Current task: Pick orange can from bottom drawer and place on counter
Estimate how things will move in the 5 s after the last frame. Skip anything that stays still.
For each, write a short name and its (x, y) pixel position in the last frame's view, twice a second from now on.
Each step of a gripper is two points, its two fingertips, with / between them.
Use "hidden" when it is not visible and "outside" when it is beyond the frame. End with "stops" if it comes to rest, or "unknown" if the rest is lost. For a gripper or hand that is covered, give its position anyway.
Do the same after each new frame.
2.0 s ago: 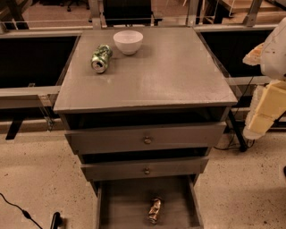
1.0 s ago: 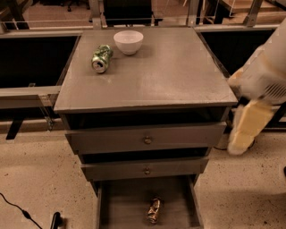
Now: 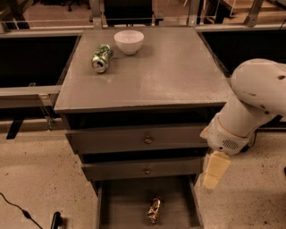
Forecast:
robot gripper: (201, 135)/(207, 187) (191, 148)/(194, 205) (193, 148)/(194, 210) (175, 168)/(195, 224) (165, 176)/(195, 227) (159, 179)/(195, 226) (152, 182)/(194, 225) (150, 185)/(192, 224) (148, 188)/(189, 223) (146, 192)/(186, 224) (144, 199)/(185, 227)

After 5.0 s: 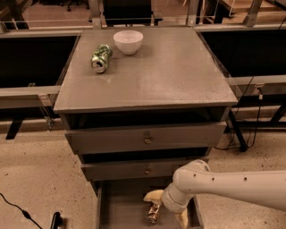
robot gripper: (144, 199)/(185, 227) (137, 198)/(175, 223) (134, 196)/(170, 219) (135, 196)/(170, 218) (139, 197)/(173, 219) (138, 198)/(171, 218) (136, 199)/(168, 217) (135, 200)/(167, 217) (139, 204)/(163, 217) (140, 207)/(160, 217) (143, 210)/(159, 218)

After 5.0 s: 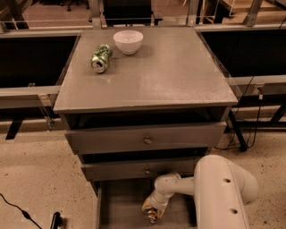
orange can: (154, 210) (154, 210) (156, 209) (158, 207) (161, 205) (163, 206) (166, 207) (169, 202) (173, 202) (177, 199) (180, 194)
robot gripper: (143, 210)/(159, 218) (144, 211)/(158, 217) (146, 210)/(159, 216) (150, 208)/(160, 213) (153, 206)/(161, 211) (155, 207)/(162, 212) (157, 208)/(164, 213) (160, 202)/(167, 209) (165, 202)/(171, 210) (170, 201)/(175, 208) (173, 198)/(176, 203)

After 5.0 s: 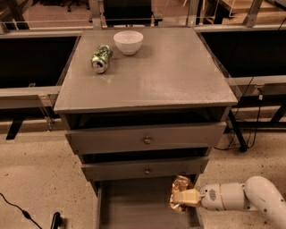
orange can: (180, 194) (181, 178) (177, 161) (171, 145) (165, 128) (166, 107) (167, 86) (164, 81) stops
robot gripper: (173, 198)/(176, 203) (173, 183)/(176, 186) (169, 167)/(173, 170) (163, 149)/(168, 154) (157, 132)/(164, 138) (159, 110)/(166, 117) (161, 87)/(168, 97) (158, 78)/(165, 89) (158, 76)/(165, 87) (158, 76)/(165, 87) (157, 75)/(167, 89)

